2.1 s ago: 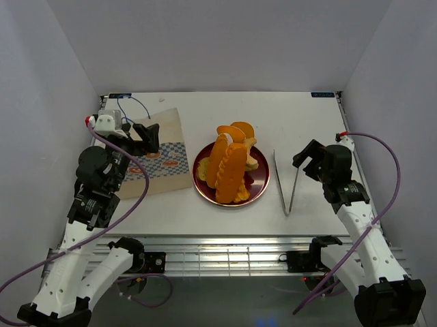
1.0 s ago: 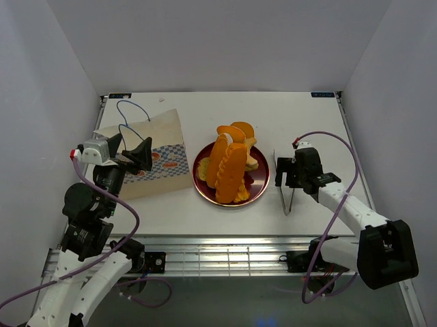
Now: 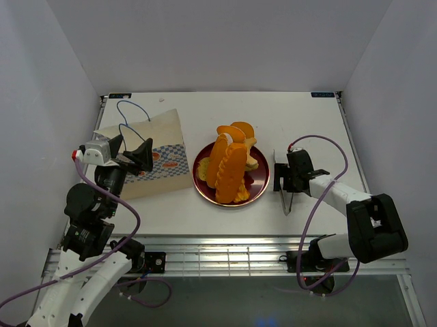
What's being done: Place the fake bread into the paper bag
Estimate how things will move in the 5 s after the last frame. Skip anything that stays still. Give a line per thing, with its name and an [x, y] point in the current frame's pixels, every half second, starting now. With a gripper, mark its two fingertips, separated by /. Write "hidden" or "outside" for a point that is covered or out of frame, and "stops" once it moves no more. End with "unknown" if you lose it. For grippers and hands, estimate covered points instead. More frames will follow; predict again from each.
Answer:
metal tongs: [287, 181] [287, 181] [287, 182] [289, 174] [290, 162] [284, 155] [272, 158] [264, 162] [262, 163] [261, 162] [263, 156]
robot's right gripper: [276, 187]/[296, 187] [277, 184]/[295, 185] [280, 185]/[293, 186] [281, 179]/[294, 180] [284, 162]/[298, 162] [277, 155]/[291, 153] [263, 163]/[274, 159] [257, 166]/[268, 162] [255, 167]/[267, 163] [253, 167]/[264, 163] [255, 161]/[267, 156]

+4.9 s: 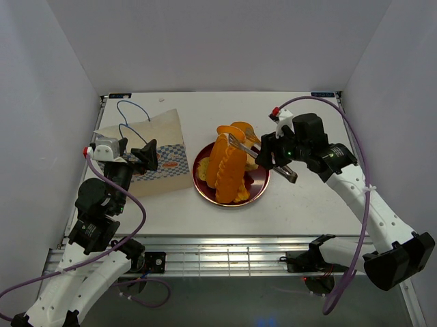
metal tongs: [263, 155] [261, 161] [261, 164] [260, 167] [258, 163] [254, 151] [255, 144] [258, 135] [258, 119] [245, 95] [223, 86]
large ridged orange loaf: [231, 173] [231, 173] [230, 173] [227, 174] [224, 174] [221, 168] [224, 160] [225, 145] [219, 121] [204, 99] [176, 90]
robot's left gripper: [127, 138]/[154, 139] [128, 138]/[155, 139] [127, 138]/[154, 139] [126, 138]/[153, 139] [125, 138]/[152, 139] [125, 138]/[152, 139] [125, 138]/[152, 139] [121, 139]/[149, 139] [113, 137]/[140, 137] [112, 143]/[138, 143] [113, 148]/[139, 147]
robot's right gripper: [255, 161]/[267, 155] [255, 169]/[267, 164] [254, 170]/[262, 167] [254, 171]/[258, 169] [253, 167]/[255, 166] [248, 152]/[250, 151] [248, 147]/[251, 146] [253, 137]/[255, 136] [253, 121]/[255, 120] [241, 97]/[243, 96] [219, 86]/[221, 84]

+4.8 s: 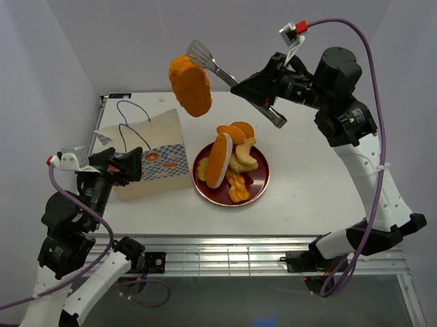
metal tongs: [235, 83] [201, 91] [190, 105] [186, 99] [185, 94] [186, 109] [185, 111] [207, 113] [244, 145] [264, 173] [267, 182]
large ridged orange loaf: [190, 85] [149, 98] [154, 116] [151, 112] [148, 104] [151, 120] hidden hidden hidden hidden hidden
robot's left gripper: [114, 147]/[140, 147] [112, 150]/[138, 149] [111, 152]/[137, 152] [110, 153]/[136, 152] [110, 153]/[136, 152] [111, 153]/[137, 153] [113, 154]/[138, 154] [118, 151]/[143, 150] [120, 141]/[146, 140] [127, 142]/[153, 142] [128, 143]/[154, 144]
robot's right gripper: [231, 88]/[232, 87] [199, 96]/[200, 94] [187, 110]/[188, 109] [183, 104]/[185, 102] [182, 99]/[184, 98] [182, 114]/[184, 113] [181, 117]/[185, 114] [193, 113]/[198, 109] [241, 150]/[251, 146] [259, 181]/[271, 179] [259, 185]/[273, 182]

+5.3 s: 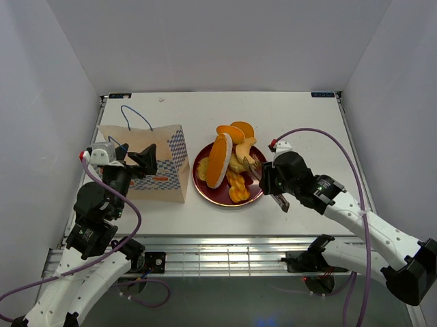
metal tongs: [266, 183] [267, 181] [265, 170] [235, 149] [209, 165] [202, 174] [198, 171] [205, 164] [234, 155] [249, 172] [249, 176]
checkered paper bag: [143, 162] [143, 162] [142, 163] [139, 169] stops
pale crescent bread: [245, 151] [243, 149] [233, 131] [186, 112] [151, 139] [143, 154] [144, 162] hidden hidden hidden hidden
robot's left gripper: [128, 143]/[154, 144] [127, 143]/[153, 144] [127, 142]/[152, 143] [122, 144]/[148, 144] [122, 149]/[148, 149] [121, 152]/[146, 152] [122, 156]/[145, 154] [124, 154]/[147, 152] [127, 151]/[151, 149] [130, 152]/[154, 150] [132, 152]/[155, 150]
robot's right gripper: [260, 184]/[268, 182] [261, 181]/[265, 180] [266, 173]/[269, 171] [229, 150]/[232, 148] [202, 175]/[204, 171] [199, 179]/[200, 175] [195, 180]/[200, 171] [197, 169]/[202, 160] [230, 163]/[240, 155] [242, 175]/[255, 171] [241, 177]/[254, 175]

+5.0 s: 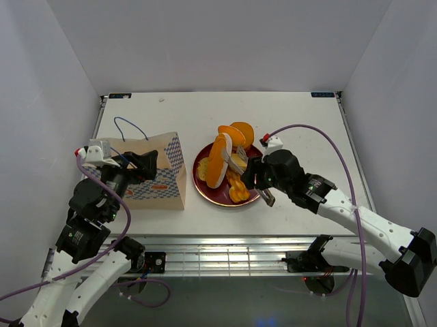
metal tongs: [249, 176] [245, 178] [243, 177] [243, 176] [243, 172] [244, 159] [235, 149] [212, 139] [189, 145] stops
long orange and white bread: [219, 161] [219, 161] [219, 161] [218, 160] [216, 154] [212, 135] [198, 124] [171, 118] [146, 132] [146, 144] hidden
small oval orange bun: [231, 135] [231, 135] [231, 136] [232, 138] [230, 145] [219, 145] [215, 146] stops
robot's left gripper: [132, 152]/[155, 150] [133, 152]/[156, 151] [133, 153]/[157, 152] [134, 153]/[158, 152] [133, 154]/[157, 153] [132, 154]/[156, 153] [131, 155]/[156, 154] [129, 156]/[153, 155] [124, 157]/[148, 155] stops
robot's right gripper: [241, 177]/[254, 174] [237, 179]/[249, 177] [236, 178]/[248, 176] [236, 177]/[243, 175] [238, 173]/[244, 172] [240, 160]/[245, 157] [232, 152]/[237, 148] [209, 143]/[213, 138] [187, 151]/[191, 145] [183, 156]/[190, 145] [183, 155]/[190, 144]

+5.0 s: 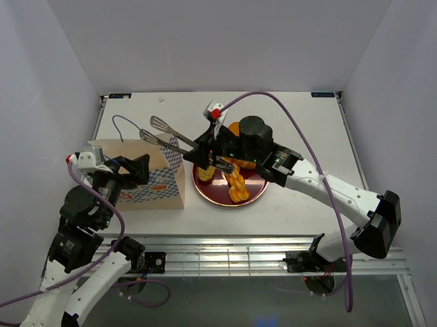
metal tongs: [186, 146] [207, 138] [239, 160] [263, 175] [260, 183] [259, 183] [259, 181] [257, 171] [241, 159] [207, 154] [188, 157]
golden croissant: [243, 158] [243, 158] [243, 158] [243, 158] [243, 158] [242, 157] [237, 156] [223, 142] [198, 132] [154, 134] [134, 142]
robot's right gripper: [183, 155]/[190, 144] [203, 147]/[212, 137] [237, 165]/[249, 160] [255, 177]/[269, 173] [255, 185]/[269, 180] [256, 185]/[266, 182] [253, 185]/[261, 181] [254, 171]/[260, 168] [237, 155]/[241, 151] [205, 155]/[207, 150] [184, 161]/[186, 157]

